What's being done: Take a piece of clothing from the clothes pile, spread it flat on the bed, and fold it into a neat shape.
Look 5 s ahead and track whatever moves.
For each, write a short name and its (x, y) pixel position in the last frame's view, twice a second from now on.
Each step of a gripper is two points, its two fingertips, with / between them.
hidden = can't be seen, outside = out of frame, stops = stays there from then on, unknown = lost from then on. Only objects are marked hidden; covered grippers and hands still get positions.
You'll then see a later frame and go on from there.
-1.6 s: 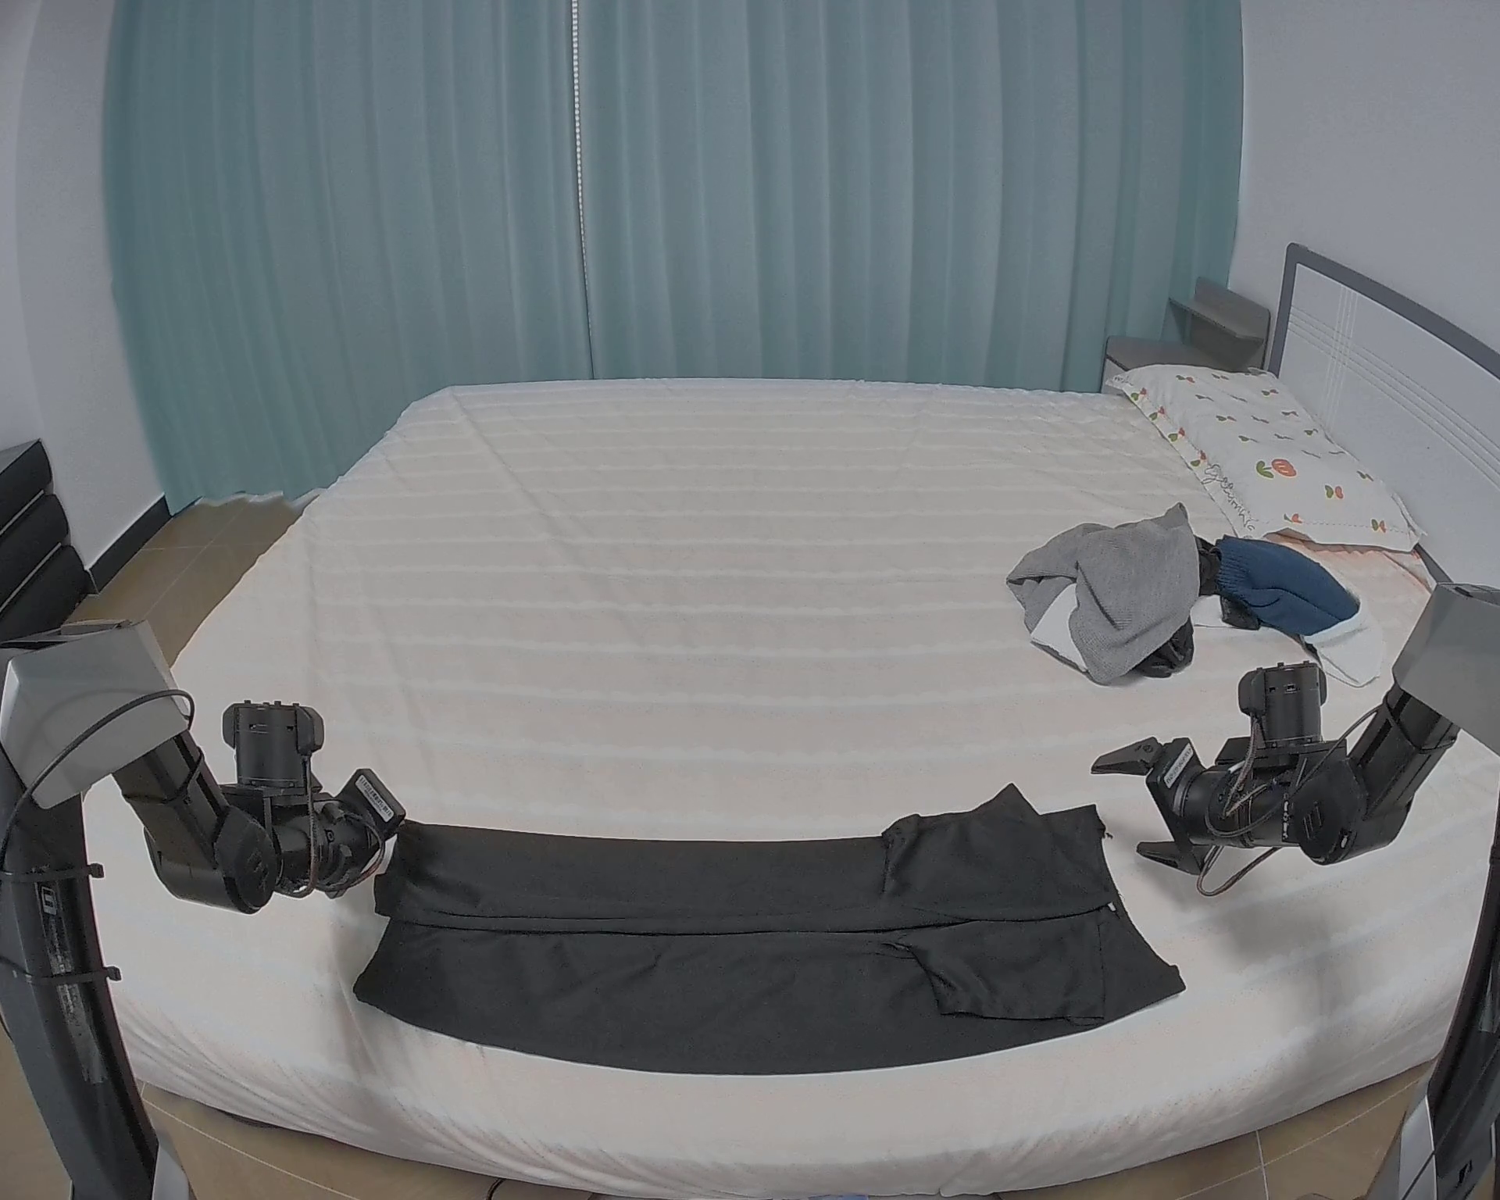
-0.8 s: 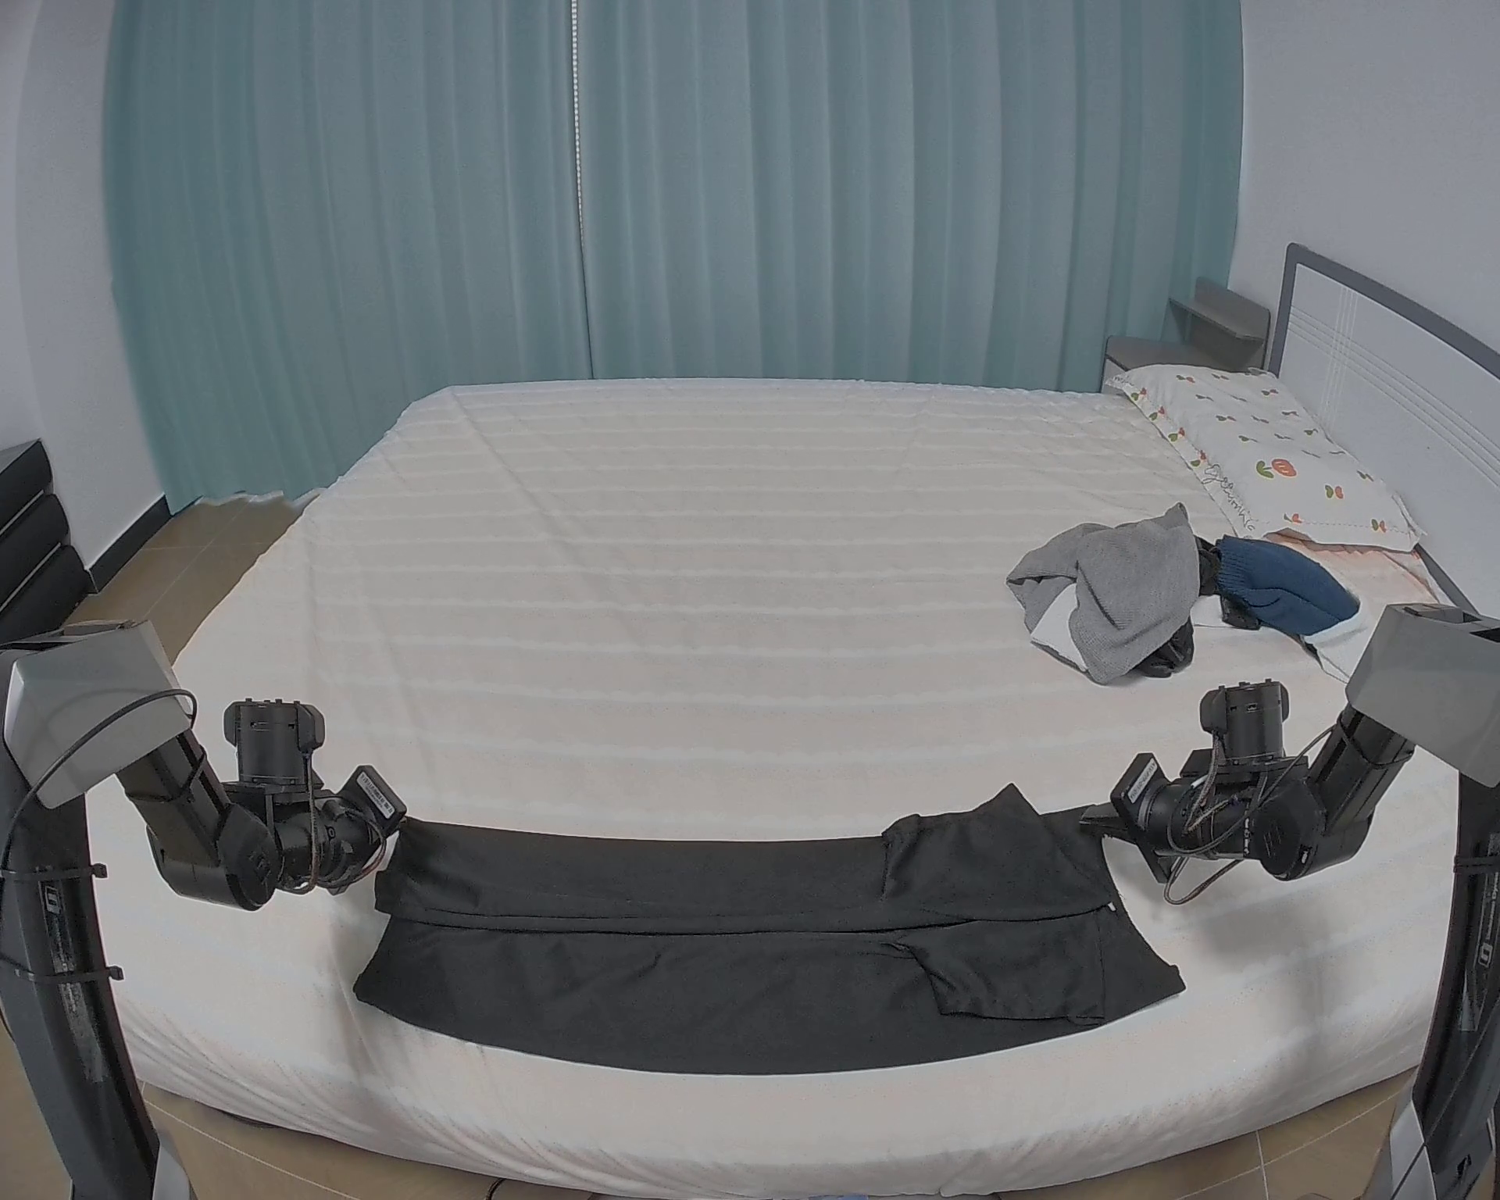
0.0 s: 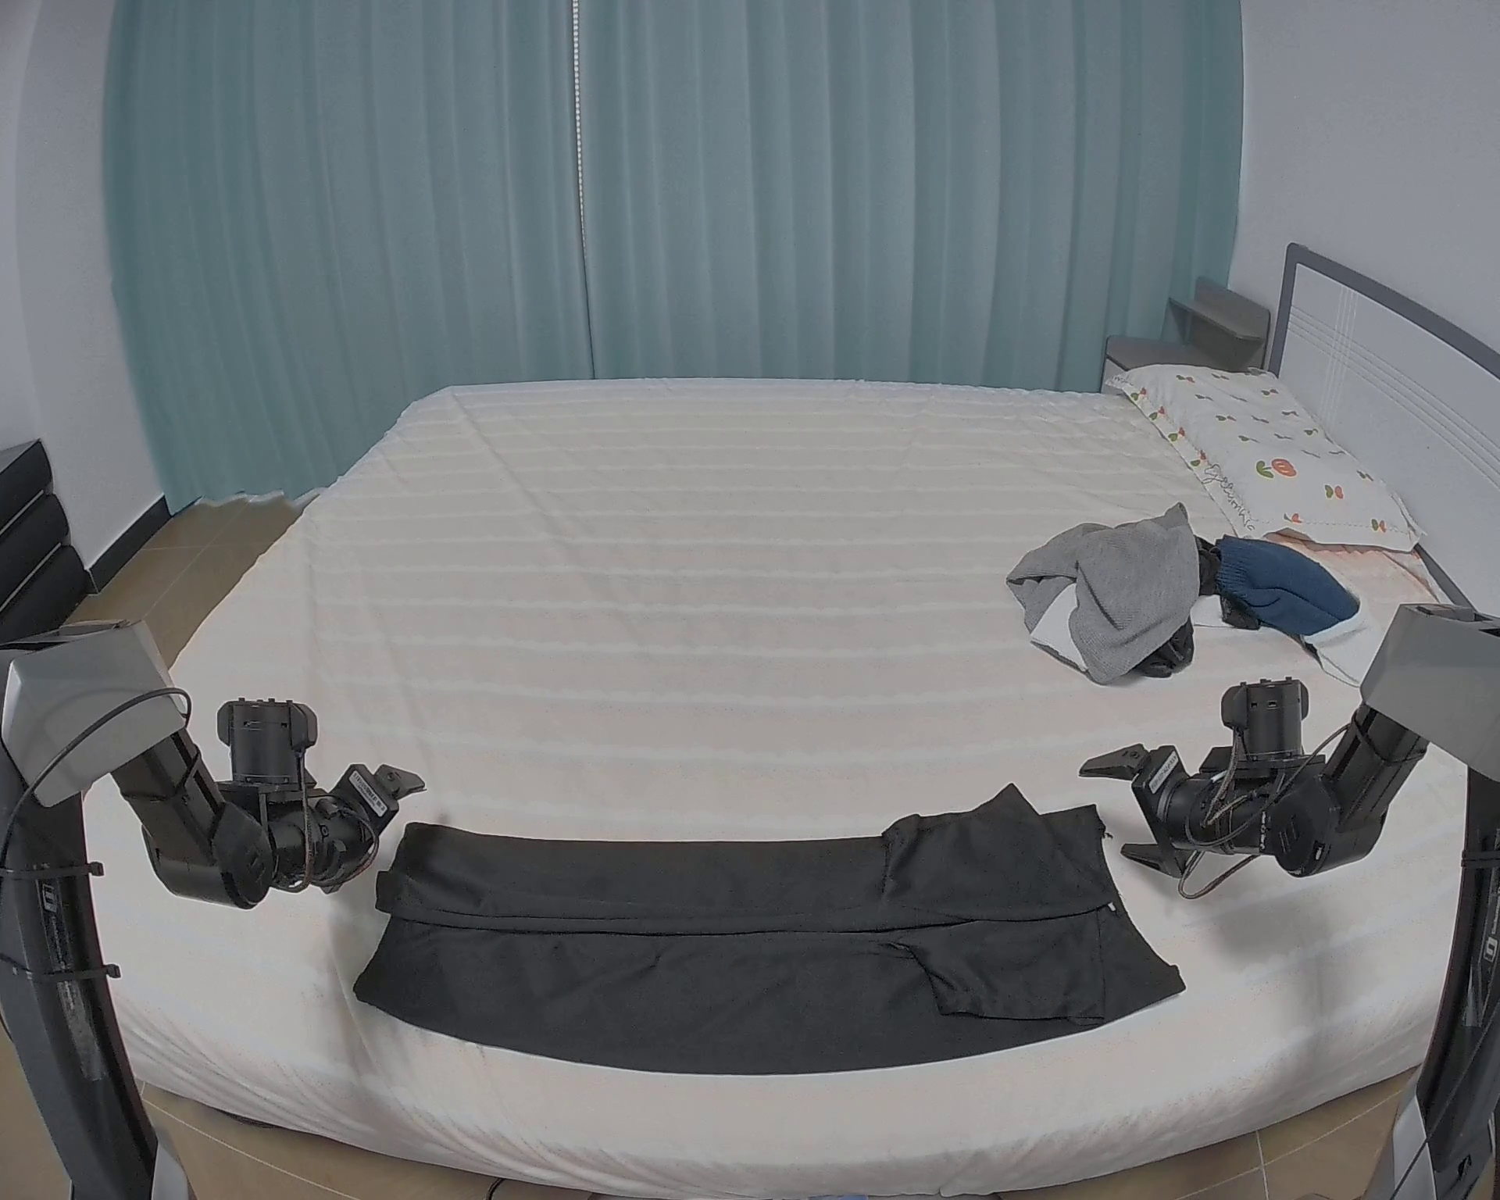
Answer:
black shirt: (769, 940) (769, 940) (769, 940) (769, 940) (769, 923) (769, 906) (769, 896) stops
robot's left gripper: (364, 852)/(417, 783) (393, 830)/(444, 748) (429, 889)/(496, 822) (396, 897)/(471, 844) (386, 875)/(460, 818) (387, 887)/(461, 830) (376, 943)/(443, 876) (377, 951)/(443, 885) (398, 938)/(402, 935) (373, 947)/(378, 944) (336, 955)/(399, 907)

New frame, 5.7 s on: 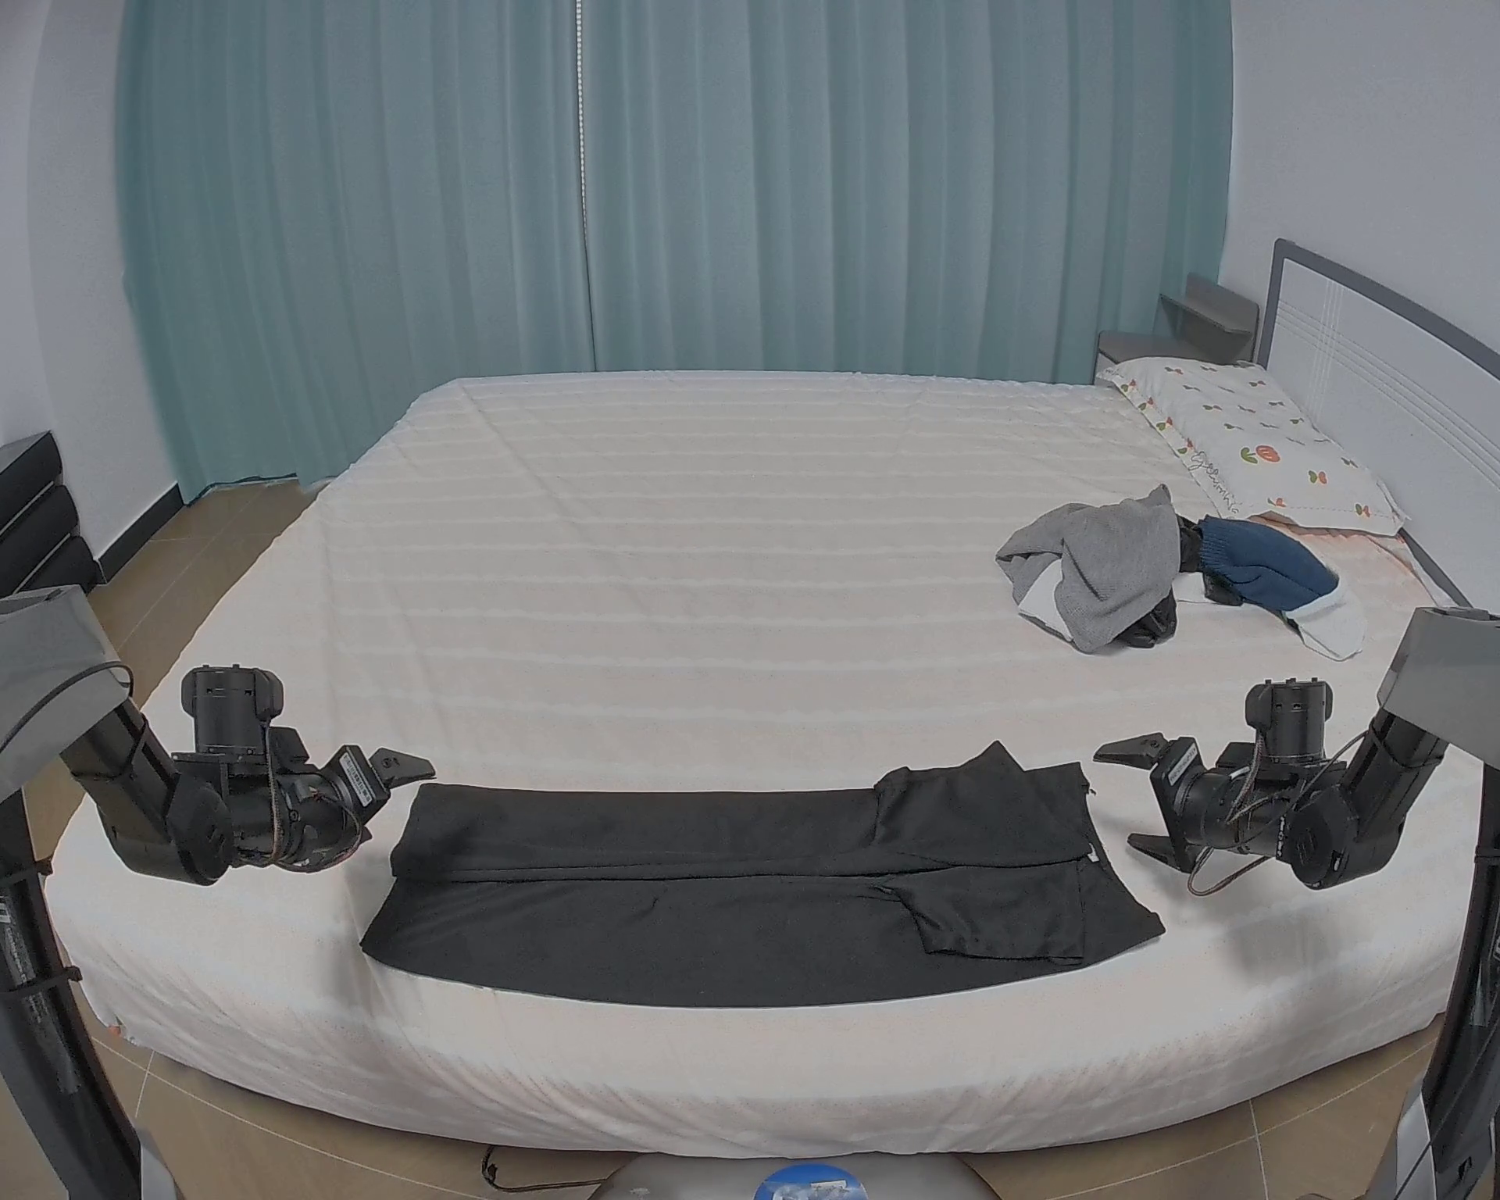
black shirt: (764, 886) (764, 886) (764, 886) (764, 886) (764, 886) (765, 885) (765, 867) (764, 854) (728, 853) (680, 853) (626, 855)
robot's left gripper: (371, 831)/(433, 773) (381, 857)/(446, 812) (386, 870)/(456, 834) (398, 871)/(474, 846) (416, 878)/(478, 860) (438, 856)/(444, 854) (437, 825)/(443, 822) (462, 806)/(468, 802) (477, 789)/(484, 785) (532, 756)/(540, 752) (611, 745)/(620, 741)

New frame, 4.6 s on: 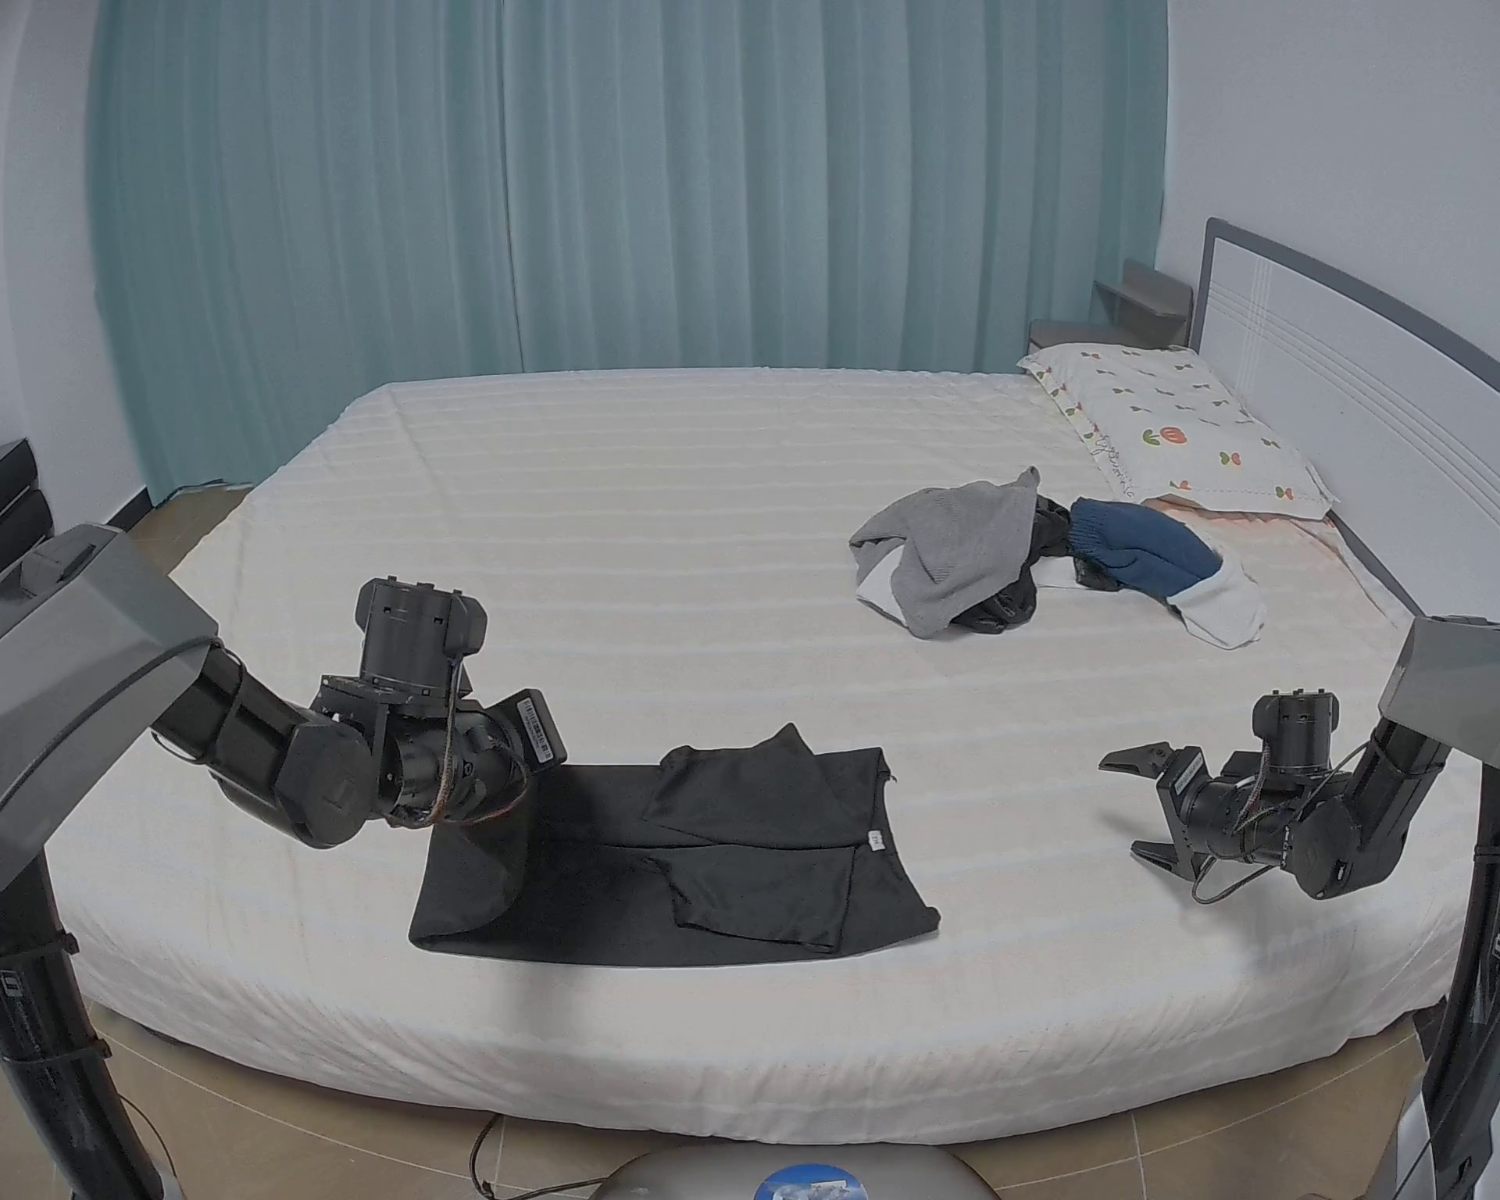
black shirt: (670, 853) (615, 856) (580, 860) (580, 865) (581, 870) (613, 871) (706, 875) (818, 876) (903, 875) (916, 880) (928, 884)
robot's left gripper: (543, 749)/(551, 745) (621, 746)/(630, 743) (661, 767)/(672, 762) (624, 803)/(733, 759) (517, 820)/(606, 747) (477, 843)/(536, 754) (469, 880)/(522, 791) (478, 883)/(532, 795) (483, 889)/(539, 803) stops
robot's right gripper: (1108, 755)/(1138, 835) (1108, 756)/(1138, 836) (1107, 758)/(1137, 838) (1106, 761)/(1136, 841) (1105, 765)/(1137, 844) (1101, 766)/(1133, 844) (1011, 783)/(1059, 856) (902, 806)/(961, 880) (929, 820)/(993, 888) (998, 837)/(1065, 896) (1067, 837)/(1138, 886)

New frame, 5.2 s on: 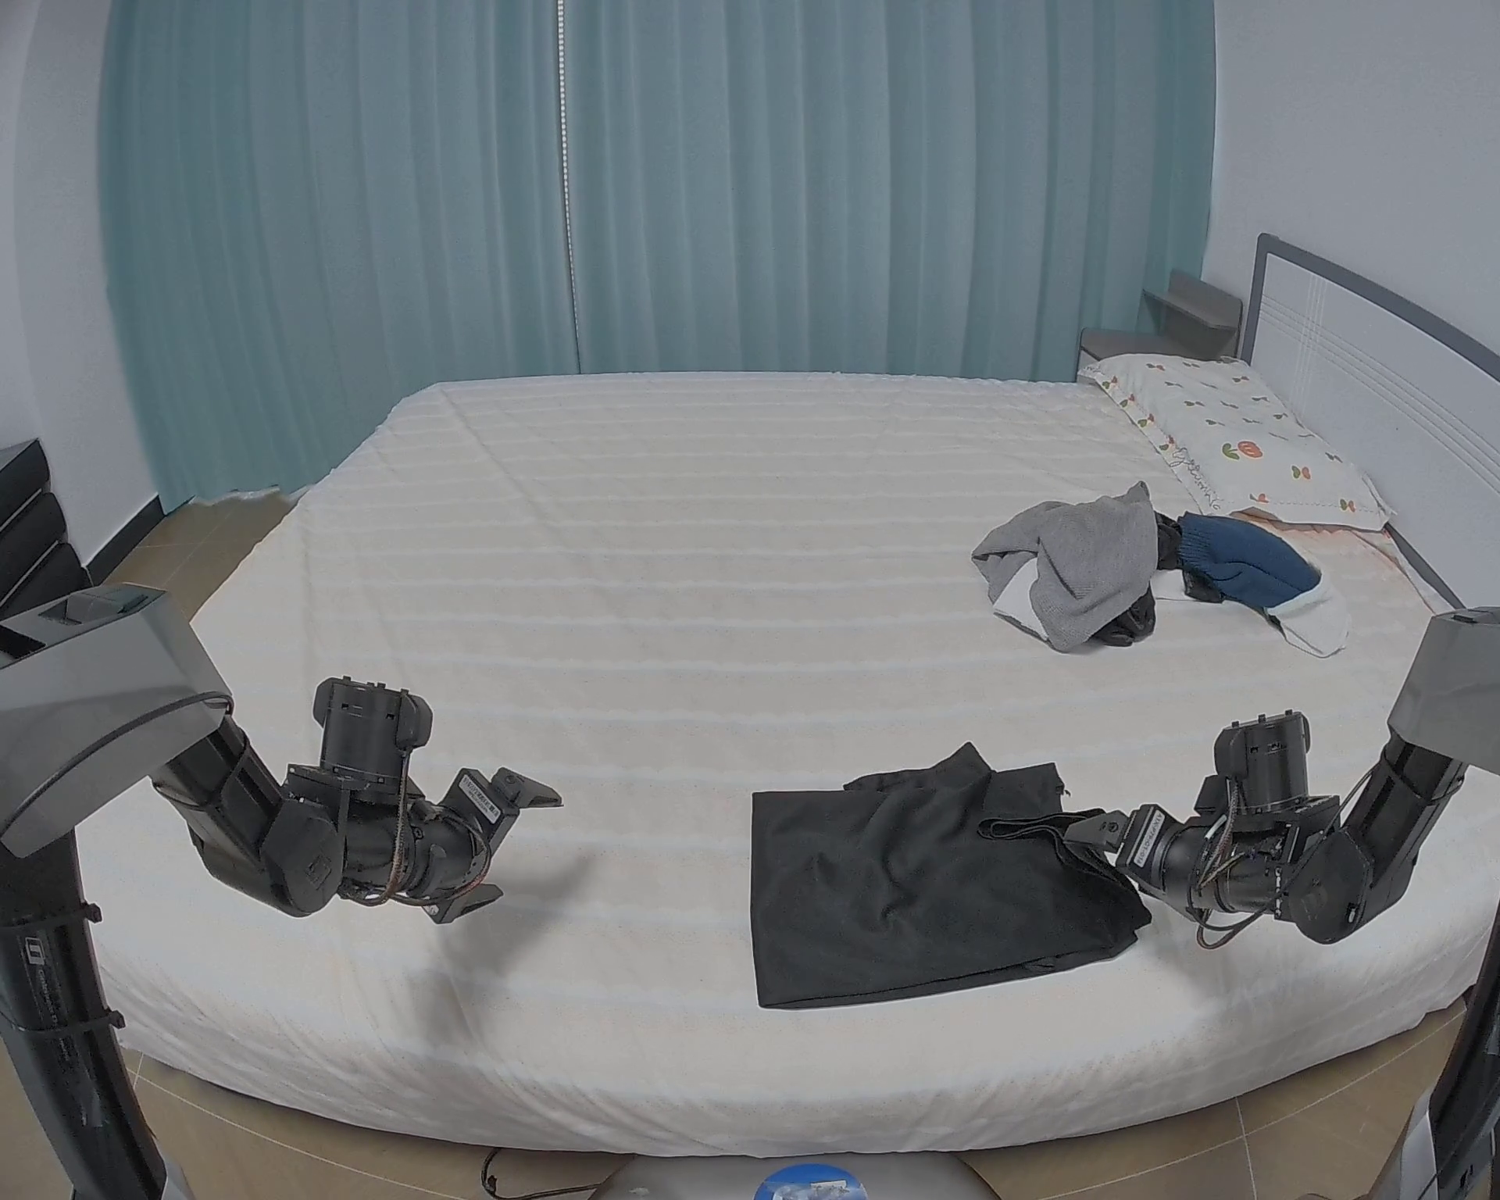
black shirt: (933, 886) (884, 891) (874, 907) (874, 928) stops
robot's left gripper: (501, 890)/(558, 803) (516, 897)/(576, 811) (535, 902)/(596, 815) (540, 909)/(602, 824) (540, 909)/(603, 823) (544, 898)/(605, 811) (544, 891)/(605, 805) (586, 855)/(659, 785) (662, 847)/(745, 790) (686, 836)/(729, 808) (677, 821)/(681, 818)
robot's right gripper: (1077, 821)/(1146, 872) (1013, 789)/(1072, 858) (892, 803)/(961, 867) (902, 762)/(970, 823) (977, 753)/(1040, 814) (991, 748)/(1051, 804) (1033, 781)/(1036, 784) (1053, 779)/(1056, 782) stops

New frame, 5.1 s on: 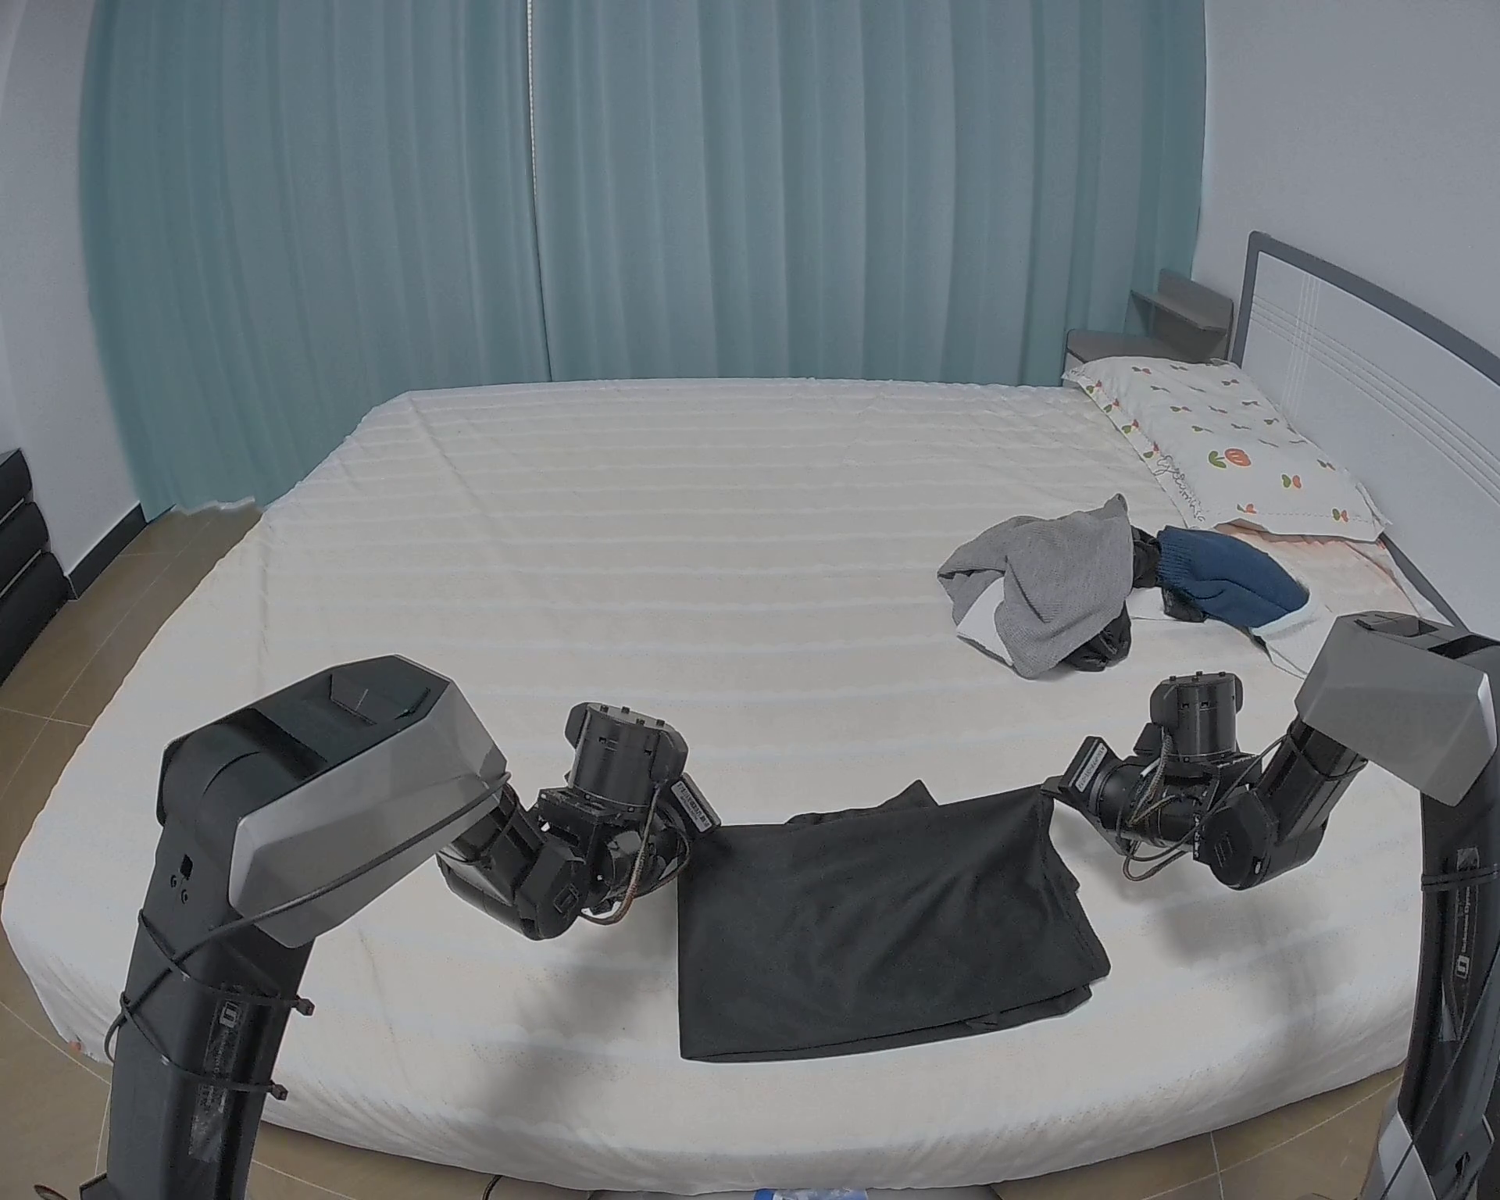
black shirt: (881, 926) (879, 926) (879, 926) (879, 922) (874, 890) (874, 874) stops
robot's left gripper: (674, 820)/(678, 817) (673, 819)/(677, 816) (640, 842)/(713, 786) (630, 877)/(702, 804) (629, 868)/(701, 794) (630, 865)/(702, 790) stops
robot's right gripper: (1050, 775)/(1053, 778) (1041, 774)/(1044, 777) (1018, 757)/(1074, 815) (1047, 823)/(1107, 865) (1038, 858)/(1100, 895) (1074, 897)/(1077, 899) (1088, 901)/(1091, 902) (1097, 905)/(1101, 906) (1072, 895)/(1126, 912) (1049, 776)/(1109, 818) (1001, 730)/(1054, 786)

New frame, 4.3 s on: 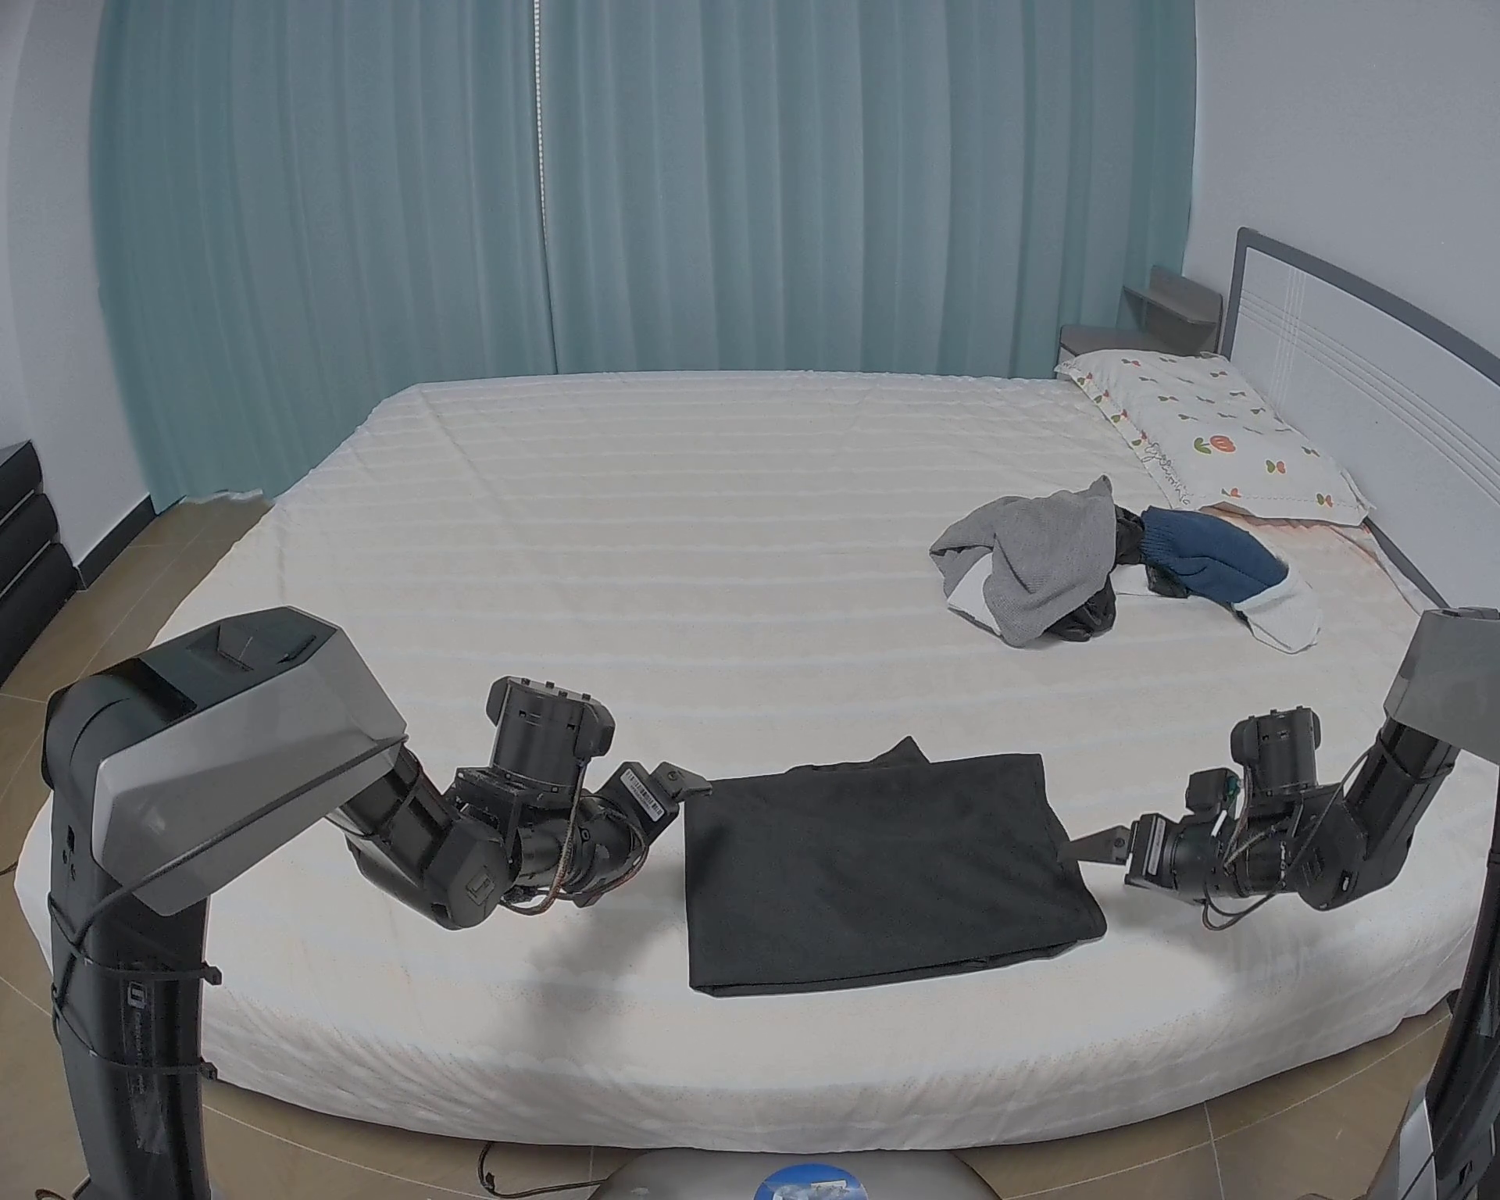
black shirt: (884, 874) (884, 874) (884, 874) (884, 874) (884, 874) (871, 873) (850, 872) (830, 877) stops
robot's left gripper: (631, 864)/(703, 789) (632, 861)/(703, 786) (633, 856)/(704, 780) (634, 856)/(706, 781) (634, 857)/(706, 782) (632, 857)/(704, 782) (631, 858)/(703, 783) (579, 867)/(661, 808) (600, 870)/(682, 814) (616, 883)/(702, 835) (652, 865)/(663, 859)
robot's right gripper: (1063, 828)/(1127, 858) (1015, 734)/(1069, 791) (1021, 737)/(1036, 754) (1035, 744)/(1037, 747) (1040, 742)/(1045, 748) (1040, 704)/(1078, 774) (1068, 688)/(1097, 765) (1065, 701)/(1094, 778) stops

